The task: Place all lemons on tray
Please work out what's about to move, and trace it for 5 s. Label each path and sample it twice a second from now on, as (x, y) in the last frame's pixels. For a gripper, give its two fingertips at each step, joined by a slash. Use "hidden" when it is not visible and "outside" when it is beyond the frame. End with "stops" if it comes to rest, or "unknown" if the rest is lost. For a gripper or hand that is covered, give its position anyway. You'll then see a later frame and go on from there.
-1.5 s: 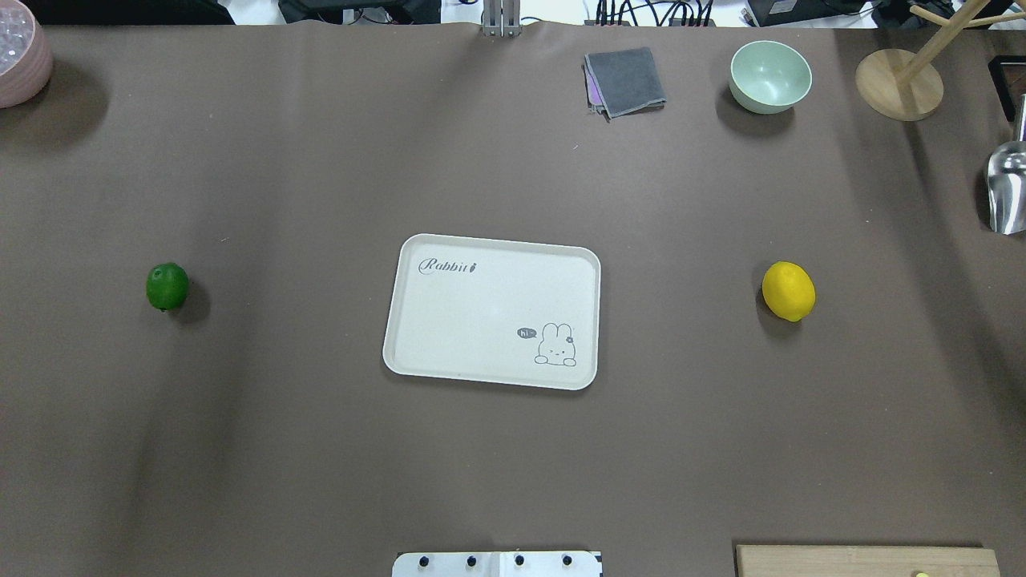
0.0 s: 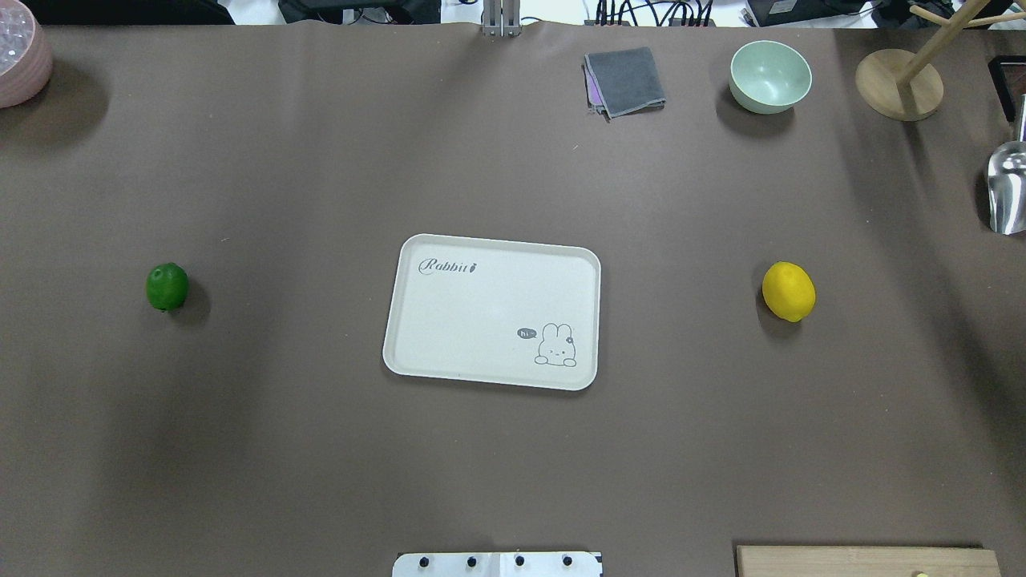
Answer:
green lemon: (167, 287) (167, 287) (167, 287) (167, 287) (167, 287) (167, 287) (167, 287) (167, 284) (199, 258) (281, 250) (366, 287)
yellow lemon: (787, 292) (787, 292) (787, 292) (787, 292) (787, 292) (787, 292) (787, 292) (787, 292) (780, 286) (753, 271) (705, 262)
robot's left gripper: outside outside/(1, 213) (85, 234)/(145, 242) (110, 250)/(167, 258) (137, 260)/(192, 263) (142, 268)/(197, 270) (145, 281)/(196, 283) (163, 295)/(193, 294) (183, 264)/(213, 260) (311, 264)/(343, 262) (398, 303)/(427, 307)
robot's right gripper: outside (980, 187)/outside (905, 201)/(966, 201) (826, 216)/(884, 217) (765, 235)/(822, 235) (760, 253)/(816, 251) (763, 271)/(819, 268) (763, 287)/(815, 283) (761, 283)/(799, 282) (717, 260)/(755, 258) (653, 259)/(690, 253)

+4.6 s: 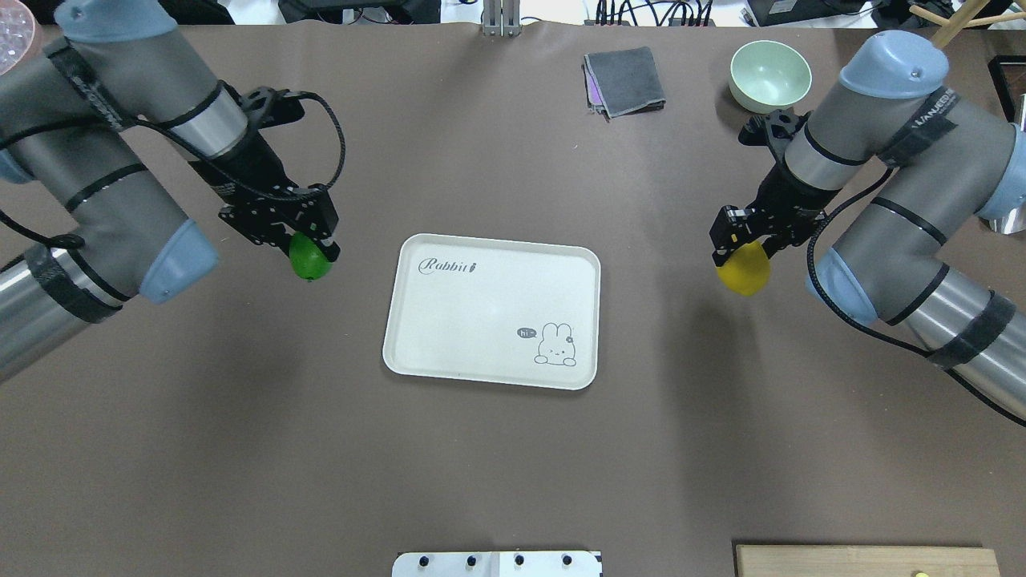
green lemon: (309, 255) (387, 299) (415, 298) (438, 293) stops
yellow lemon: (742, 266) (691, 260) (643, 274) (596, 289) (574, 305) (559, 300) (559, 305) (566, 298) stops
robot's left gripper: (342, 282)/(373, 282) (407, 303)/(435, 306) (423, 289)/(452, 292) (419, 286)/(459, 291) (403, 271)/(454, 276) (323, 205)/(375, 205) (192, 149)/(245, 154) (4, 104)/(73, 126) outside outside outside
robot's right gripper: (698, 255)/(736, 251) (638, 265)/(675, 258) (590, 282)/(624, 273) (562, 294)/(594, 282) (555, 304)/(587, 291) (552, 295)/(595, 278) (586, 229)/(634, 217) (677, 200)/(725, 190) (798, 200)/(842, 183) (900, 200)/(951, 192) (1009, 195)/outside

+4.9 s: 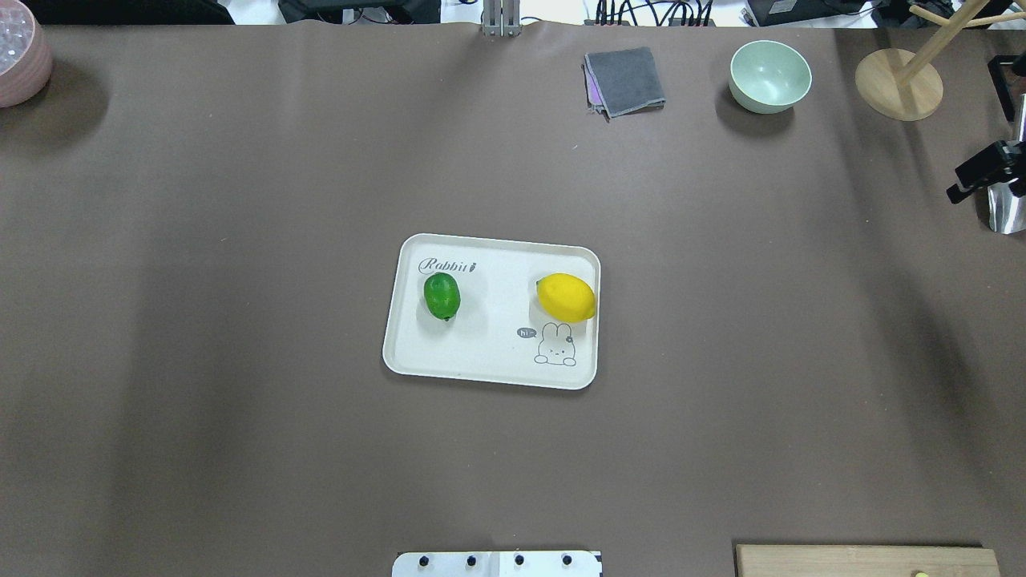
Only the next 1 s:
robot's right gripper: (990, 196)/outside outside outside

